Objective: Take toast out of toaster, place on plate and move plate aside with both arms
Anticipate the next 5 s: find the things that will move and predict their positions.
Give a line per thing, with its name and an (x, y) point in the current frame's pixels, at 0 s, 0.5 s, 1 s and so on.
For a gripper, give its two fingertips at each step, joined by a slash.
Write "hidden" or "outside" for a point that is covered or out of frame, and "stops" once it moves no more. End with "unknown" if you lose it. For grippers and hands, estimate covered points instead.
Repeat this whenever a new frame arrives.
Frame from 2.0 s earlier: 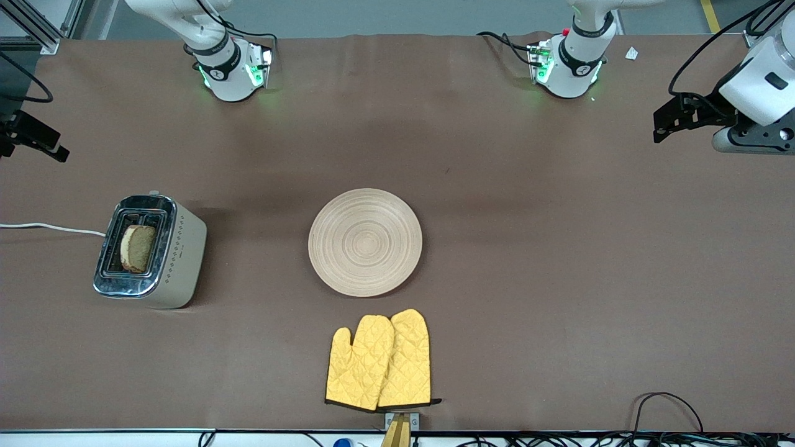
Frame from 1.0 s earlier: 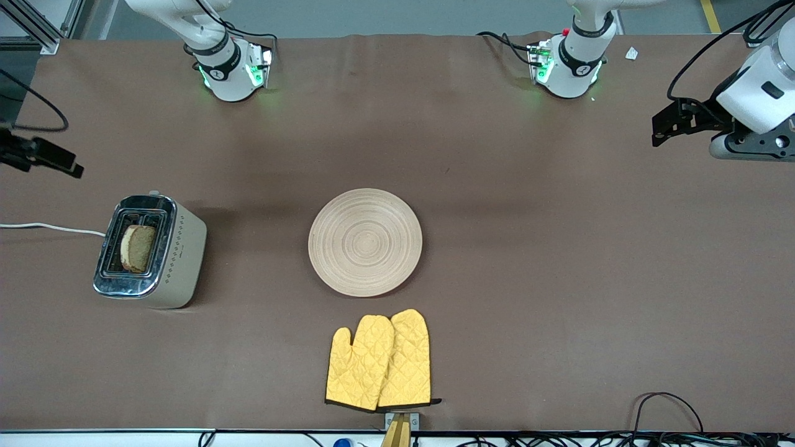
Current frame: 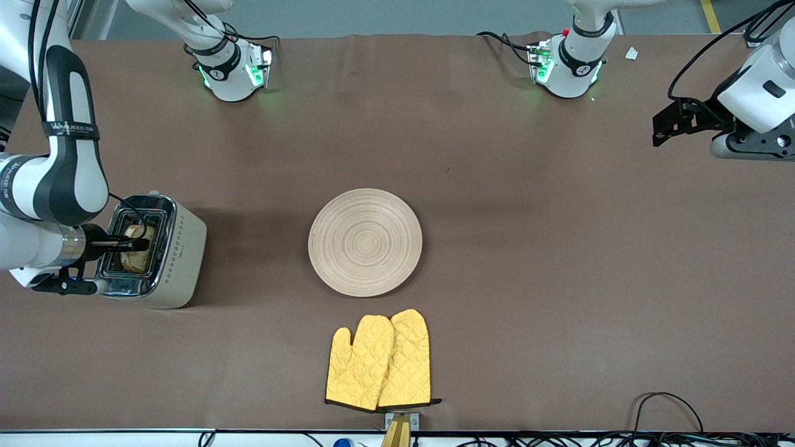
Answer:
slice of toast: (138, 248) (136, 246) (150, 238) (230, 233) (304, 241) (355, 223) (343, 228) stops
robot's left gripper: (656, 142)/(711, 145) (656, 142)/(710, 145) (657, 142)/(711, 145) (657, 142)/(711, 145) (656, 143)/(710, 146) (653, 148)/(706, 151) (647, 154)/(699, 158) (610, 176)/(656, 183) (551, 213)/(582, 228) (500, 240)/(520, 259) (453, 252)/(467, 264)
robot's right gripper: (119, 242)/(146, 244) (123, 244)/(131, 244) (122, 222)/(126, 221) (211, 223)/(215, 223) (307, 231)/(310, 232) (335, 232)/(353, 235) (248, 239)/(284, 245) (124, 244)/(165, 240) (47, 200)/(93, 194) (35, 168)/(83, 167) (13, 166)/(64, 166)

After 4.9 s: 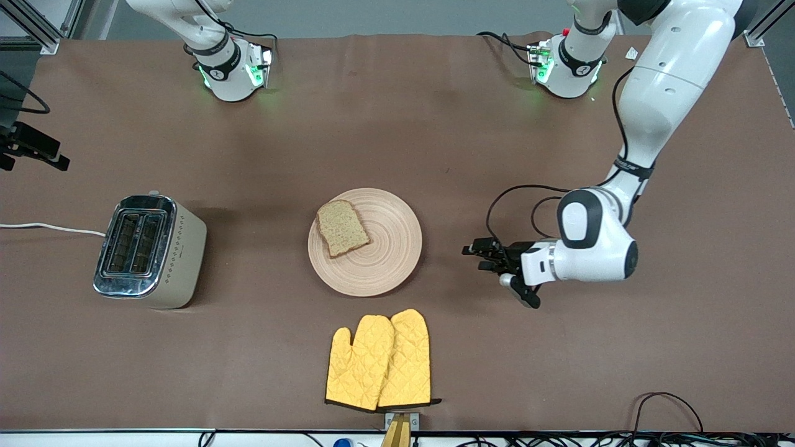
slice of toast: (343, 228) (343, 228) (343, 228) (343, 230) (356, 254) (422, 270) (497, 278) (531, 279) (546, 277) stops
round wooden plate: (365, 242) (365, 242) (365, 242) (364, 243) (381, 266) (450, 280) (527, 286) (561, 285) (574, 283) stops
robot's left gripper: (463, 251)/(478, 265) (424, 250)/(433, 258) (411, 248)/(418, 253) (410, 253)/(412, 254) (419, 267)/(421, 268) (498, 283)/(499, 284) (591, 283)/(592, 284) (620, 278)/(621, 279) (625, 274)/(628, 277) (647, 274)/(659, 278) (647, 262)/(676, 266)

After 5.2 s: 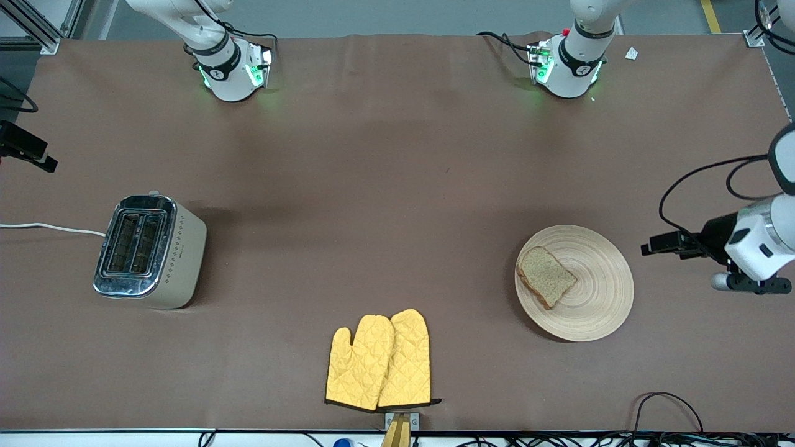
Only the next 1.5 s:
robot's left gripper: (644, 250)/(679, 254) (638, 216)/(684, 221) (652, 186)/(709, 188) (646, 154)/(700, 156)

